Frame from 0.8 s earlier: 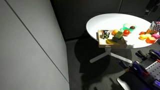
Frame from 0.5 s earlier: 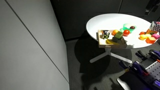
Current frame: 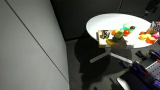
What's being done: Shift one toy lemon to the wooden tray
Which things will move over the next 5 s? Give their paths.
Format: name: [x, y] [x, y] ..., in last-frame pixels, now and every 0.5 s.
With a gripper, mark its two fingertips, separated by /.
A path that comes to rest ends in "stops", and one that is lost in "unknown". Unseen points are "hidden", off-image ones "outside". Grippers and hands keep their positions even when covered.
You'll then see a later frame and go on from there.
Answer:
gripper: [153, 13]/[146, 16] [149, 18]/[142, 20] [146, 22]/[139, 25] [146, 26]/[140, 29] [151, 28]/[144, 32] [152, 31]/[145, 34] [150, 32]/[144, 35] [149, 32]/[143, 36] [148, 33]/[142, 37] [147, 34]/[141, 38] [147, 35]/[141, 38]

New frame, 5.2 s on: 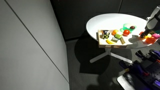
yellow toy lemon: [142, 37] [143, 36] [142, 33] [138, 29] [132, 27] [125, 25] [119, 26] [112, 33] [111, 35] stops
gripper: [146, 35]/[142, 38] [145, 34]/[142, 37] [145, 31]/[141, 33] [141, 27]/[137, 29] [135, 25]/[131, 27] [128, 23]/[124, 25] [121, 24]/[117, 25] [117, 25]/[113, 27] [119, 25]/[113, 28] [125, 23]/[118, 26] [133, 22]/[126, 25]

